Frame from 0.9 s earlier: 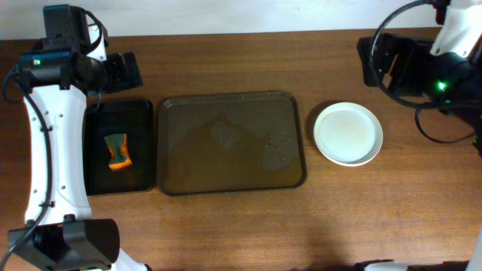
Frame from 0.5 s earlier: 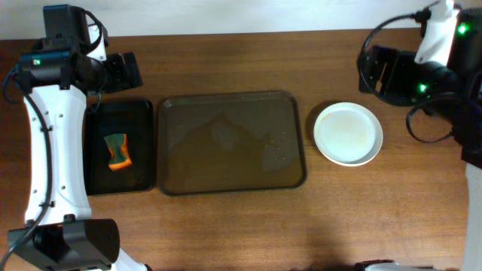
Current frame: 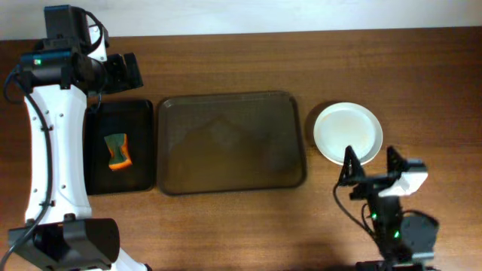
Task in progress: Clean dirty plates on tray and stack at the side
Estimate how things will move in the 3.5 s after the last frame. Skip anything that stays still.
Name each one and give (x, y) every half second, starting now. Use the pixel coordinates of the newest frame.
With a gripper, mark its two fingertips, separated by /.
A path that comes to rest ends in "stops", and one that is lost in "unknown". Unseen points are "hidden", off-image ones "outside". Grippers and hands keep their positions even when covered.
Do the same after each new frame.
robot's left gripper: (97, 91)/(139, 80) (98, 91)/(139, 80) (99, 94)/(140, 83) (117, 162)/(155, 153) (127, 186)/(163, 180) (117, 177)/(156, 172) stops
robot's right gripper: (353, 147)/(391, 148) (340, 165)/(374, 165) stops

